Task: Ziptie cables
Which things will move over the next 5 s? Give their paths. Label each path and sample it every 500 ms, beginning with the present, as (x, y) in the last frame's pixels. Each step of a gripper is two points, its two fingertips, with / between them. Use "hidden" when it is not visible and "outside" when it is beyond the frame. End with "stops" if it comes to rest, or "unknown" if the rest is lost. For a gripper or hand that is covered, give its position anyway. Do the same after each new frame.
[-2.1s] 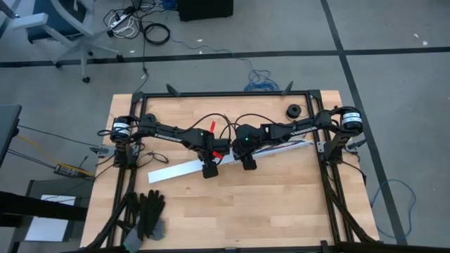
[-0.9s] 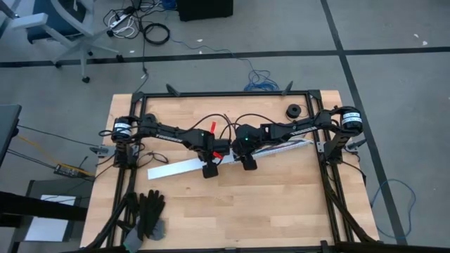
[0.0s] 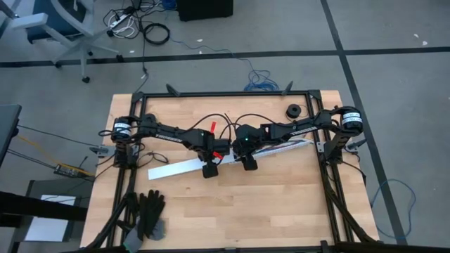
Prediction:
black zip tie: (233, 136) (237, 134) (242, 133) (248, 131) (253, 129) (244, 132) (243, 133) (242, 135) stops
robot's right gripper: (235, 161)/(233, 151) (237, 160)/(234, 149) (237, 160)/(235, 149) (242, 158)/(240, 147) (246, 157)/(245, 146) (242, 158)/(240, 147) (242, 160)/(239, 150) (241, 160)/(239, 150) stops

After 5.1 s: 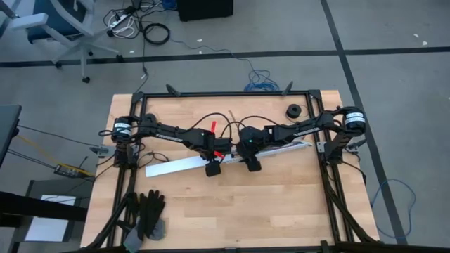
robot's left gripper: (212, 154)/(215, 164) (212, 154)/(215, 164) (212, 154)/(215, 164) (212, 154)/(215, 164) (213, 154)/(215, 164) (213, 153)/(216, 164) (214, 153)/(216, 164) (217, 153)/(220, 163) (218, 151)/(220, 162) (215, 146)/(218, 157) (207, 144)/(212, 155)
robot's right gripper: (239, 161)/(236, 152) (237, 159)/(235, 149) (251, 160)/(249, 151) (272, 155)/(274, 147) (264, 153)/(264, 145) (257, 155)/(257, 146) (246, 159)/(245, 150) (242, 159)/(241, 150) stops

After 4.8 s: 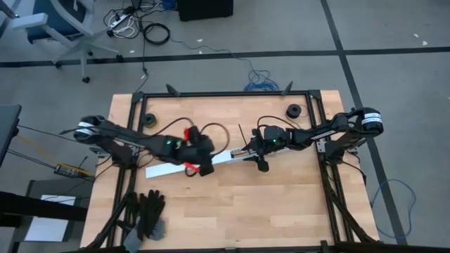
black zip tie: (245, 141) (245, 141) (245, 141) (242, 137) (238, 132) stops
robot's left gripper: (210, 141)/(214, 152) (212, 153)/(212, 154) (215, 157)/(215, 157) (216, 160)/(216, 160) (217, 161)/(217, 161) (217, 161)/(217, 161) (218, 164)/(218, 164) (219, 162)/(219, 162) (219, 159)/(219, 159) (222, 159)/(222, 159) (226, 159)/(226, 159)
robot's right gripper: (243, 159)/(241, 151) (241, 158)/(240, 150) (239, 157)/(238, 149) (239, 158)/(236, 147) (235, 161)/(232, 150) stops

